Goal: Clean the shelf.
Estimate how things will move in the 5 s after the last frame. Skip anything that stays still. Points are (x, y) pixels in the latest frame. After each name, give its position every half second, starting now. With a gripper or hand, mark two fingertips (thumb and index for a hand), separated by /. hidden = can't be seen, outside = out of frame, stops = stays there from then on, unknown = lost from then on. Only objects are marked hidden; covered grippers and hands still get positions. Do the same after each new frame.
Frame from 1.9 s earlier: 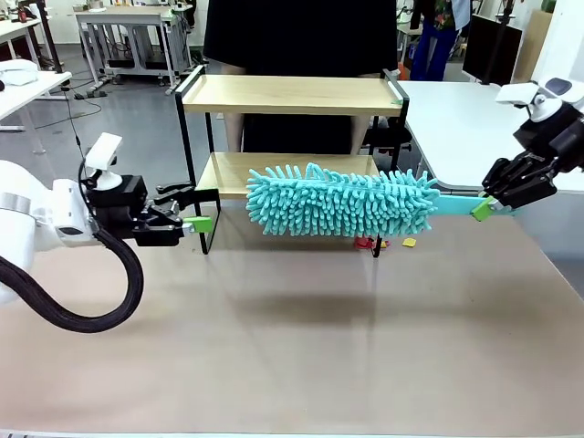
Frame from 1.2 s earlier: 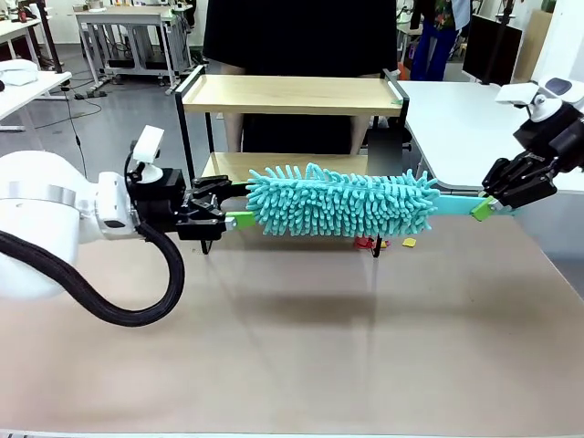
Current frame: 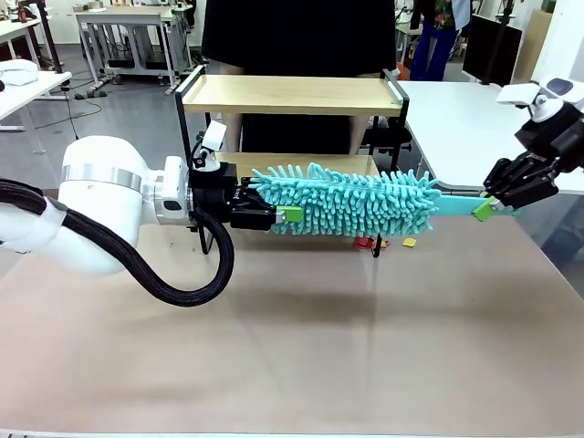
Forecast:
turquoise microfiber duster: (375, 202) (375, 202) (375, 202) (374, 202) (374, 203) (375, 204) (371, 197) (365, 189) (329, 122) (224, 40) (122, 32)
robot's left gripper: (308, 212)/(307, 196) (310, 208)/(310, 200) (312, 206)/(312, 202) (311, 206)/(311, 202) (310, 207)/(310, 203) (310, 208)/(310, 204) (311, 208)/(311, 204) (310, 208)/(310, 203) (268, 132)/(267, 129) (186, 40)/(184, 38) (42, 22)/(37, 21)
robot's right gripper: (472, 215)/(475, 218) (472, 215)/(476, 218) (472, 215)/(476, 218) (472, 215)/(475, 218) (471, 210)/(483, 219) (483, 177)/(502, 189) (569, 98)/outside outside outside stops

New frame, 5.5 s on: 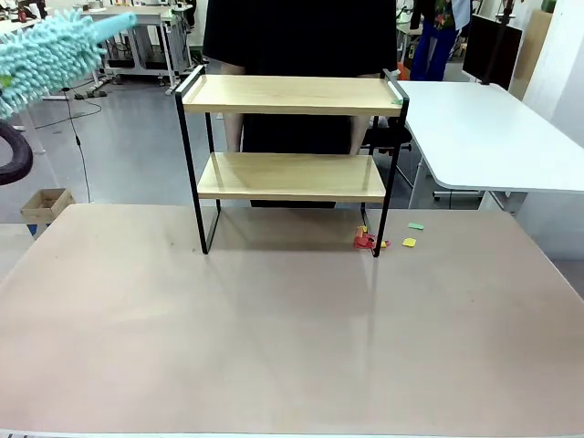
turquoise microfiber duster: (44, 62) (59, 104) (57, 117) (60, 118) (60, 119) (61, 119) (61, 120) (63, 120) (66, 123) (68, 121) (73, 116)
hand on the left: outside outside outside outside outside outside (106, 90)/(118, 109) (108, 90)/(119, 108) (111, 91)/(122, 109) (113, 90)/(124, 108) (119, 87)/(129, 106)
robot's left gripper: (4, 73)/outside (44, 119)/(36, 119) (37, 129)/(30, 129) (42, 131)/(35, 131) (42, 131)/(35, 131) (42, 131)/(35, 131) (46, 132)/(29, 132) (47, 127)/(17, 129) outside outside outside

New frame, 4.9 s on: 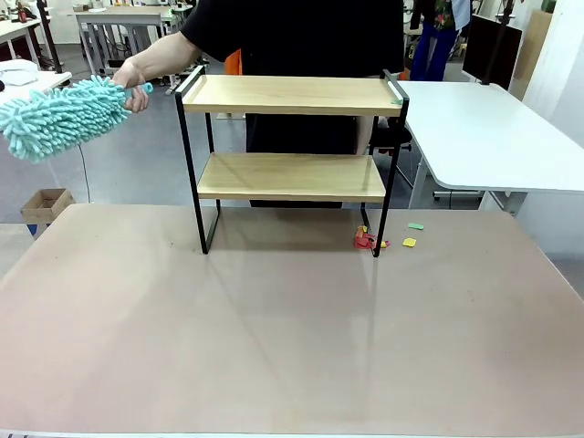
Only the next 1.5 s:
turquoise microfiber duster: (69, 117) (83, 122) (86, 152) hidden
hand on the left: (115, 87)/(126, 106) (128, 95)/(136, 111) (143, 128)/(146, 132) (234, 138)/(226, 140)

